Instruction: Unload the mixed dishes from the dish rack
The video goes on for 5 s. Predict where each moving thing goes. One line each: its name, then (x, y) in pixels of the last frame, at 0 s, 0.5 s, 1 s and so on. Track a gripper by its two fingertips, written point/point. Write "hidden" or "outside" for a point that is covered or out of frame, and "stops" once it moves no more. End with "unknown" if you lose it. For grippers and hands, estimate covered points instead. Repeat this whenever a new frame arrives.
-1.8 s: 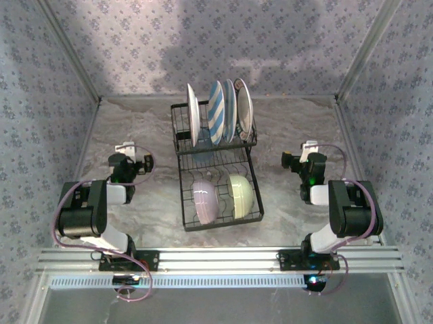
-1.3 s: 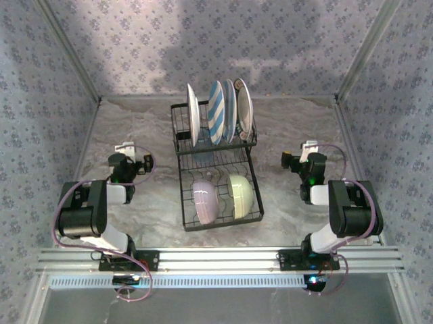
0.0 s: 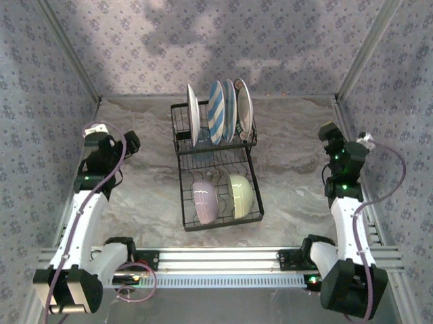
white plate with green lettered rim: (243, 109) (243, 109) (243, 109) (243, 109) (243, 109) (243, 109) (243, 109) (243, 109) (245, 106) (246, 102) (252, 95)
robot's left gripper: (107, 147)/(130, 135) (130, 152)/(150, 146) (139, 154)/(157, 151) (152, 152)/(165, 156) (156, 155)/(169, 161) (155, 155)/(168, 161) stops
robot's right gripper: (330, 126)/(343, 144) (283, 126)/(309, 135) (263, 131)/(292, 130) (247, 121)/(272, 118) (241, 116)/(261, 114) (244, 115)/(257, 113) (247, 114)/(253, 113) (253, 112)/(256, 111) (257, 108)/(259, 108) (259, 104)/(261, 104) (264, 98)/(266, 98)

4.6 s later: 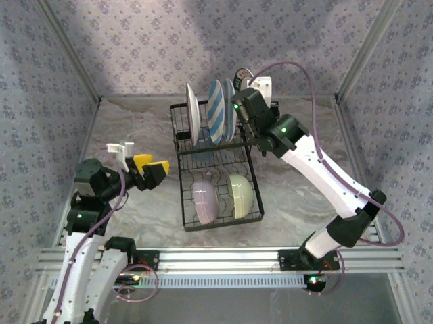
white plate with green lettered rim: (246, 101) (255, 92) (268, 88) (276, 98) (251, 100) (235, 92) (226, 85) (221, 85) (214, 76) (142, 53) (130, 89)
robot's left gripper: (153, 157)/(168, 162) (153, 157)/(167, 161) (151, 156)/(166, 160) (148, 151)/(163, 153) (153, 120)/(163, 123) (187, 98)/(192, 100) (191, 91)/(195, 90) (191, 89)/(191, 89) (184, 85)/(184, 85) (119, 72)/(120, 71) (115, 105)/(115, 105)
robot's right gripper: (260, 104)/(262, 104) (266, 97)/(268, 97) (284, 93)/(286, 93) (298, 105)/(300, 105) (281, 108)/(282, 108) (259, 97)/(260, 97) (256, 93)/(257, 93) (251, 92)/(252, 92) (248, 84)/(266, 91) (256, 103)/(281, 106) (246, 138)/(271, 132)

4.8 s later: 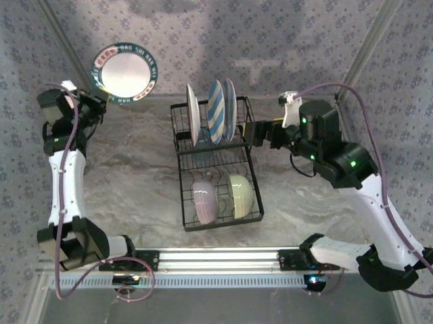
white plate with green lettered rim: (124, 73) (138, 113) (141, 123) (143, 128) stops
robot's left gripper: (108, 92)/(108, 92) (125, 126)/(125, 126) (130, 135)/(130, 135) (132, 142)/(132, 141) (131, 141)/(131, 140) (129, 143)/(131, 132) (111, 142)/(116, 122) (110, 124)/(121, 109) (150, 152)/(162, 158) stops
robot's right gripper: (247, 125)/(273, 122) (248, 157)/(269, 146) (246, 167)/(265, 154) (243, 167)/(262, 154) (243, 166)/(262, 153) (243, 165)/(263, 153) (245, 156)/(269, 149) (236, 136)/(262, 131) (231, 114)/(252, 111) (232, 110)/(247, 108) (231, 106)/(237, 106)

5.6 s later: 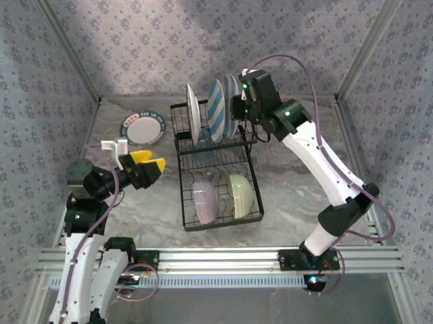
blue and white striped plate: (231, 106) (231, 100) (231, 96) (240, 92) (260, 92) (258, 91) (246, 87) (242, 87) (240, 87) (231, 86) (157, 65)
robot's left gripper: (153, 153)/(164, 159) (153, 153)/(164, 159) (152, 153)/(164, 158) (152, 153)/(164, 158) (155, 152)/(166, 156) (181, 123)/(187, 131) (198, 95)/(204, 96) (206, 90)/(209, 89) (208, 88)/(208, 88) (200, 88)/(200, 88) (120, 77)/(120, 77)
robot's right gripper: (235, 103)/(238, 103) (239, 99)/(241, 99) (240, 96)/(241, 96) (246, 90)/(248, 90) (278, 92)/(279, 92) (284, 97)/(284, 97) (275, 90)/(275, 90) (271, 91)/(272, 91) (268, 90)/(268, 91) (262, 87)/(272, 96) (251, 110)/(274, 112)

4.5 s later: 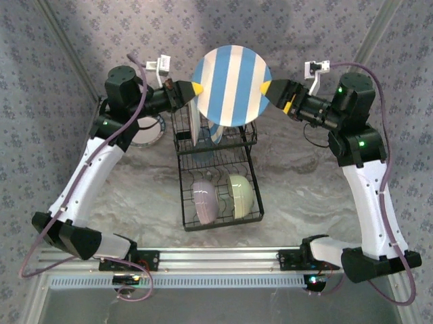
blue and white striped plate: (231, 86) (157, 65) (126, 92) (136, 113) (142, 126) (143, 125) (143, 125) (143, 127) stops
robot's left gripper: (200, 88)/(200, 88) (122, 77)/(122, 77) (108, 107)/(108, 107) (121, 128)/(121, 128) (127, 137)/(127, 137) (129, 134)/(129, 134) (129, 135)/(130, 134) (129, 138)/(130, 132) (129, 142)/(130, 129) (125, 143)/(129, 123) (130, 147)/(136, 128)
robot's right gripper: (262, 87)/(272, 96) (251, 110)/(275, 112) (235, 129)/(261, 122) (234, 139)/(259, 130) (235, 142)/(259, 134) (234, 144)/(258, 135) (233, 145)/(258, 136) (227, 153)/(249, 142) (225, 157)/(246, 145) (227, 153)/(251, 143) (226, 153)/(251, 143)

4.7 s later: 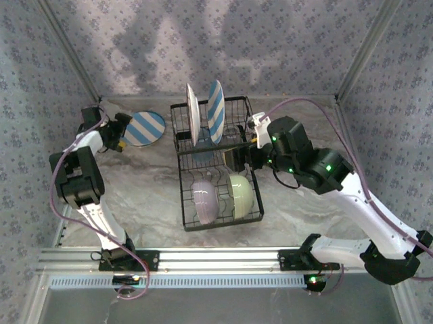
blue and white striped plate: (216, 112) (216, 112) (216, 112) (216, 112) (216, 112) (216, 112) (216, 109) (216, 106) (225, 96) (242, 95) (239, 99)
robot's left gripper: (126, 142)/(131, 122) (128, 151)/(136, 131) (108, 139)/(118, 117) (137, 140)/(149, 134) (147, 151)/(159, 157) (146, 149)/(158, 154) (146, 150)/(158, 155) (147, 154)/(160, 158) (147, 155)/(161, 159) (150, 143)/(160, 150) (190, 108)/(196, 115)
robot's right gripper: (227, 153)/(252, 143) (227, 152)/(253, 142) (220, 138)/(247, 128) (212, 120)/(232, 113) (212, 113)/(226, 109) (219, 106)/(225, 105) (221, 102)/(223, 101) (225, 99)/(226, 99) (235, 91)/(236, 91) (261, 90)/(262, 90) (270, 94)/(270, 94)

